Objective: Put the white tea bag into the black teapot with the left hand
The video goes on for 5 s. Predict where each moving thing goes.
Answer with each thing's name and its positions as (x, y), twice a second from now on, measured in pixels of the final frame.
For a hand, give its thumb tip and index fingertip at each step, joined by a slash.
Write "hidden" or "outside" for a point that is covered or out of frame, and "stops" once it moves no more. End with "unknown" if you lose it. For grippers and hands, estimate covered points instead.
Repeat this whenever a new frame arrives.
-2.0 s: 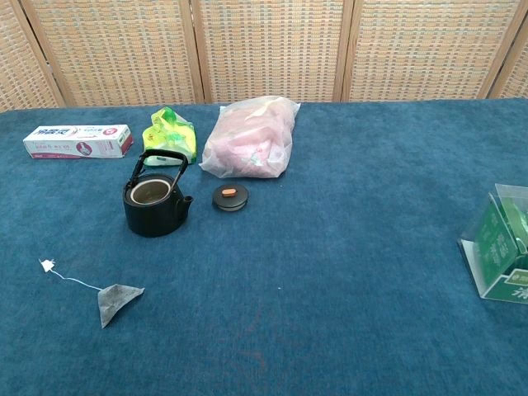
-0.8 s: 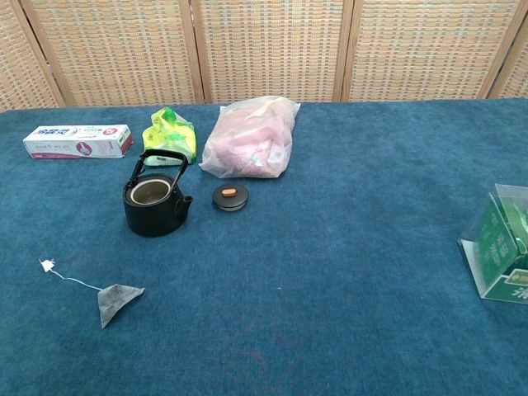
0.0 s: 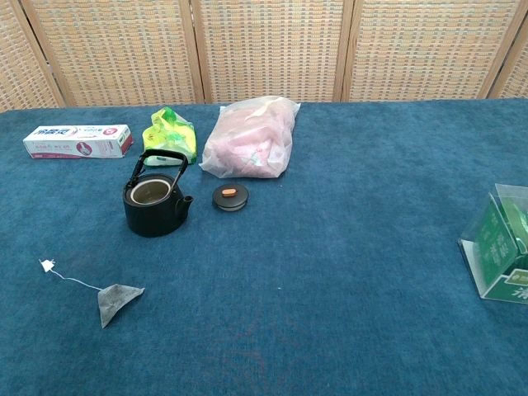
left robot hand: outside (0, 261)/(2, 220) (7, 263)/(20, 225) (25, 259)/(35, 232) (38, 251)/(41, 241) (37, 263)/(42, 253) (41, 264)/(45, 255) (41, 266)/(45, 258) (46, 268)/(48, 263) (48, 264)/(44, 261) (51, 235)/(48, 232)

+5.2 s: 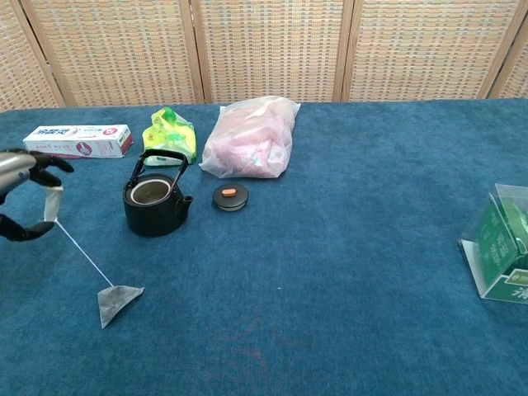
white tea bag: (115, 300) (125, 247) (152, 203) (168, 181) (146, 185) (148, 190) (148, 190) (145, 187) (151, 190) stops
left robot hand: (53, 223)/(50, 220) (90, 139)/(86, 135) (111, 100)/(108, 95) (112, 86)/(108, 82) (95, 88)/(91, 84) (92, 120)/(88, 116) (63, 165)/(60, 162) (47, 197)/(45, 194) (48, 206)/(90, 125) (48, 187)/(95, 108) (66, 167)/(120, 145)

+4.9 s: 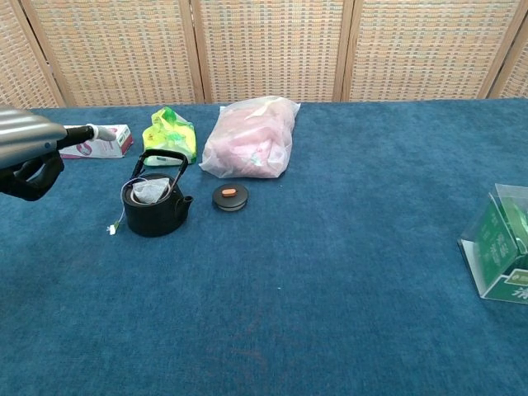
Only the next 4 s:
left robot hand: (60, 162)/(115, 137) (87, 189)/(141, 175) (98, 203)/(147, 193) (103, 204)/(150, 193) (101, 198)/(148, 186) (102, 194)/(149, 182) (99, 186)/(148, 170) (50, 152)/(100, 123) (0, 148)/(8, 94)

